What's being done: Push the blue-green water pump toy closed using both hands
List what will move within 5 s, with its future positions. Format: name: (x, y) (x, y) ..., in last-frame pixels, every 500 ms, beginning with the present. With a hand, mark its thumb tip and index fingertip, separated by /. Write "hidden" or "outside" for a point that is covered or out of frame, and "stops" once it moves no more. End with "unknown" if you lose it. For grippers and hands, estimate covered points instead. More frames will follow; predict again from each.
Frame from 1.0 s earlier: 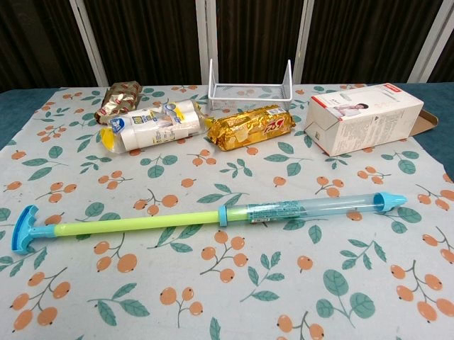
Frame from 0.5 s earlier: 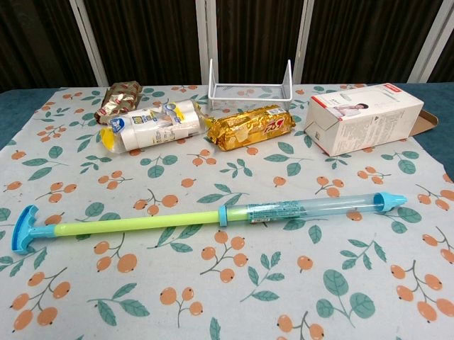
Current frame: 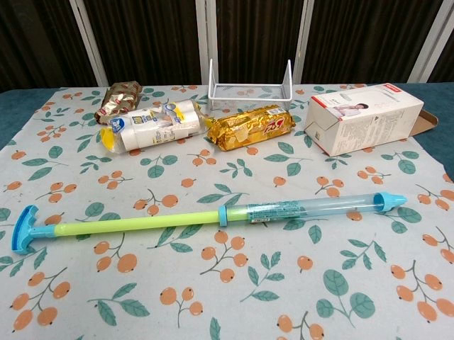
blue-green water pump toy: (214, 216) (214, 216) (214, 216) (214, 216) (213, 217) (215, 214) (223, 205) (226, 200) (227, 197) stops
left robot hand: outside (27, 225)/(42, 195) (46, 240)/(58, 214) (53, 241)/(61, 221) (53, 239)/(59, 223) (55, 230)/(60, 217) (62, 213)/(67, 199) (64, 201)/(70, 188) (65, 196)/(71, 183) stops
right robot hand: outside outside outside outside outside outside outside (439, 223)/(409, 177) (425, 217)/(404, 182) (408, 222)/(392, 190) (398, 227)/(386, 199)

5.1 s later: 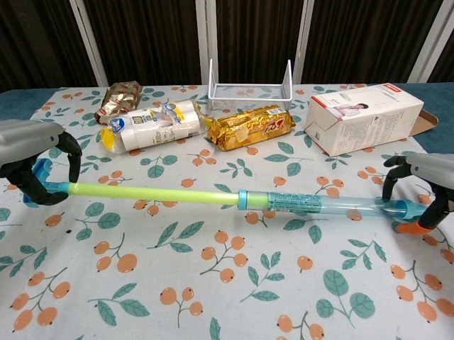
blue-green water pump toy: (229, 198) (231, 200) (232, 197) (235, 193) (236, 194) (240, 198) (242, 201) (242, 218) (243, 243) stops
left robot hand: (67, 195)/(73, 183) (67, 195)/(73, 183) (74, 193)/(79, 181) (93, 191)/(98, 179) (113, 191)/(117, 178) (131, 197)/(135, 185) (141, 202)/(145, 189) (144, 211)/(156, 178) (109, 207)/(135, 140) (32, 174)/(61, 96) outside
right robot hand: (396, 227)/(385, 200) (393, 222)/(388, 204) (391, 216)/(387, 199) (379, 210)/(375, 193) (362, 212)/(358, 195) (353, 216)/(351, 198) (350, 217)/(346, 199) (358, 216)/(345, 183) (394, 208)/(367, 150) (453, 195)/(421, 126) outside

